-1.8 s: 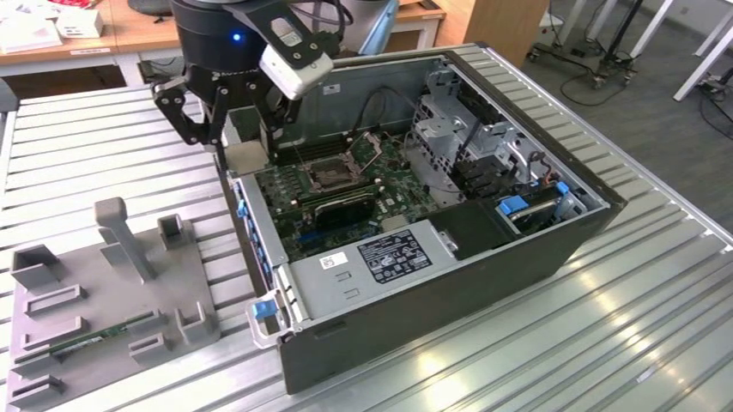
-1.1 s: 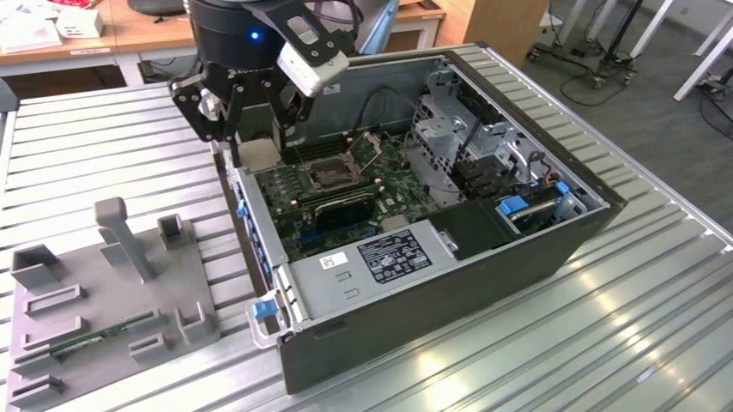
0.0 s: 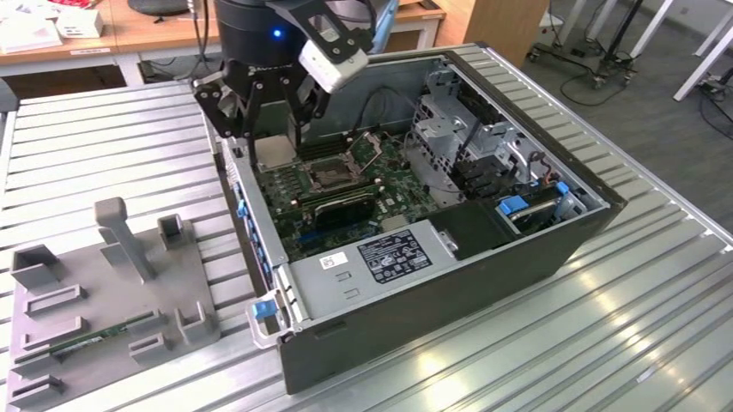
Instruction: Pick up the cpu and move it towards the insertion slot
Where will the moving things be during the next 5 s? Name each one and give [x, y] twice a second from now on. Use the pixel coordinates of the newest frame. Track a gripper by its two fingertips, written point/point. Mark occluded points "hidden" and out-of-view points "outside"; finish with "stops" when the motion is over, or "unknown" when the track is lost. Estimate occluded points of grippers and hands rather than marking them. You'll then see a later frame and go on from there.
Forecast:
silver square CPU: [275, 151] [282, 150] [289, 148] [295, 147] [301, 145] [308, 144] [314, 143] [321, 141] [326, 140] [330, 139] [333, 139]
gripper: [341, 205]/[308, 215] [346, 203]/[314, 213] [352, 201]/[320, 211] [357, 200]/[325, 210] [363, 198]/[331, 208] [368, 197]/[337, 206] [373, 195]/[343, 205] [379, 194]/[348, 203] [383, 193]/[353, 202] [388, 191]/[358, 201] [391, 190]/[361, 200]

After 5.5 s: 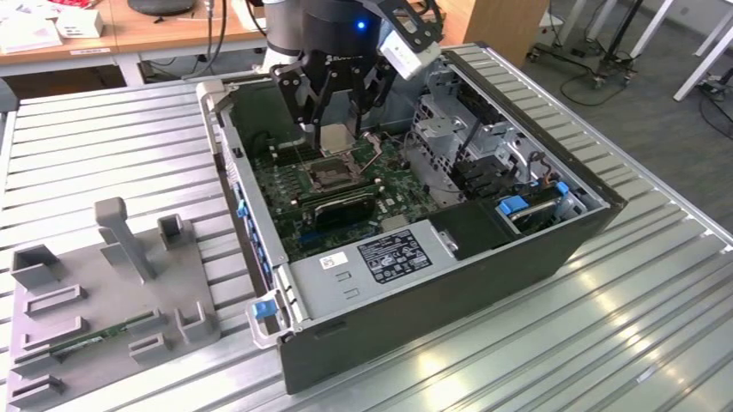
gripper: [391, 190]/[362, 200] [391, 190]/[361, 199] [390, 188]/[361, 197] [389, 186]/[360, 195] [389, 183]/[360, 192] [388, 181]/[360, 190] [389, 180]/[361, 188] [390, 179]/[361, 187] stops

